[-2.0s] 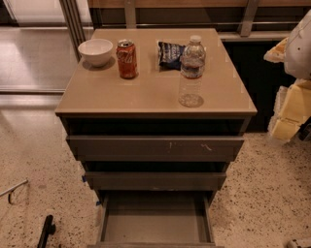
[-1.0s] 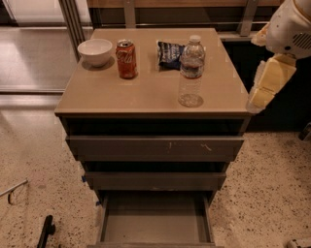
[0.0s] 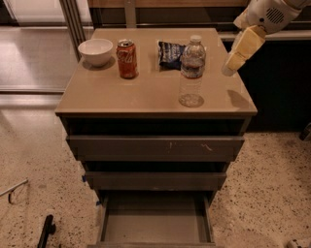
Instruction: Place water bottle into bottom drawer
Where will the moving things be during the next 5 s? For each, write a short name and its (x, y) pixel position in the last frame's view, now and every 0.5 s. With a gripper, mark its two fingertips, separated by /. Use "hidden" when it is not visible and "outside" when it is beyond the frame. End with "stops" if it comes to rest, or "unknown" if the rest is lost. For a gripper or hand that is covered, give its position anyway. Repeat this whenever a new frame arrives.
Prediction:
clear plastic water bottle: (192, 73) (192, 73) (192, 73) (192, 73) (192, 73) (192, 73) (191, 73) (191, 73) (191, 73) (194, 75) (204, 86)
robot gripper with yellow fingers: (225, 74)/(225, 63) (221, 75)/(220, 64) (206, 73)/(206, 63) (192, 72)/(193, 61) (182, 73)/(183, 61) (178, 76)/(181, 61) (174, 71)/(181, 50) (174, 70)/(181, 51) (174, 70)/(180, 52) (177, 71)/(182, 53) (187, 83)/(190, 62)

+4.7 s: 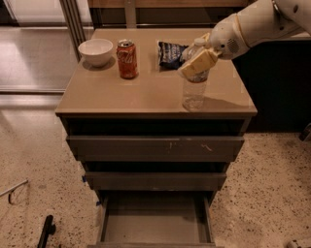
clear plastic water bottle: (196, 77) (208, 90) (214, 101) (214, 116) (203, 153) (198, 171) (192, 179) (183, 186) (177, 198) (174, 207) (173, 210)
robot gripper with yellow fingers: (180, 73)/(184, 55) (191, 87)/(194, 66) (197, 97)/(199, 75) (196, 112)/(200, 90) (187, 152)/(190, 130) (183, 171)/(185, 149) (178, 180)/(180, 160) (171, 188)/(173, 169) (165, 200)/(167, 182) (163, 208)/(164, 191) (163, 211)/(164, 195)

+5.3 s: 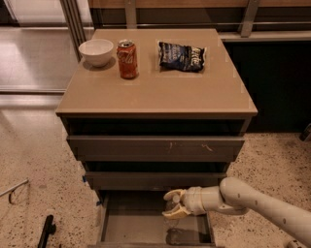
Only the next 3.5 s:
clear plastic water bottle: (173, 213) (173, 216) (173, 220) (174, 222) stops
robot gripper with yellow fingers: (163, 214)/(164, 198) (163, 216)/(164, 200) (164, 218)/(165, 203) (165, 220)/(166, 205) (167, 221)/(168, 206) (167, 223)/(168, 208) stops

